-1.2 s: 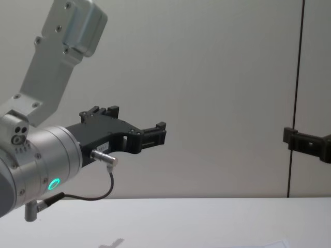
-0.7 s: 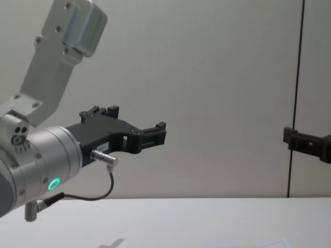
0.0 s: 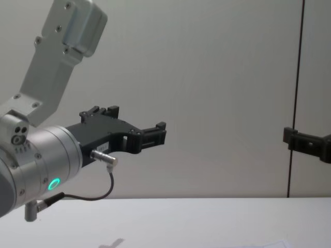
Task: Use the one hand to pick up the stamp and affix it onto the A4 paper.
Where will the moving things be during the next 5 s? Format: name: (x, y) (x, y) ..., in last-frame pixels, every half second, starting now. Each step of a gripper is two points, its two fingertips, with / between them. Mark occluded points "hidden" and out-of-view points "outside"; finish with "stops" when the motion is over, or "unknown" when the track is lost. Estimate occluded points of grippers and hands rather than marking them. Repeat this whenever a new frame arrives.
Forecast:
right gripper: (287, 134)/(330, 120) (293, 146)/(330, 132) (309, 178)/(330, 164) (326, 210)/(330, 196) outside outside outside outside outside outside outside

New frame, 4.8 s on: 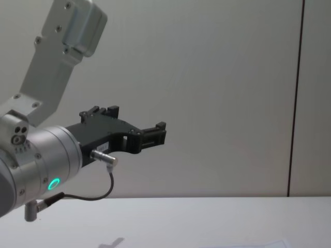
wooden stamp: hidden hidden (303, 233) (277, 247) hidden hidden hidden (265, 242) (284, 195) (325, 220) hidden
right gripper: outside outside (295, 220)/(307, 213) (270, 241)/(283, 235) (259, 247)/(271, 247) outside outside (259, 230)/(271, 223) (277, 182)/(289, 177) (320, 208)/(330, 202) outside

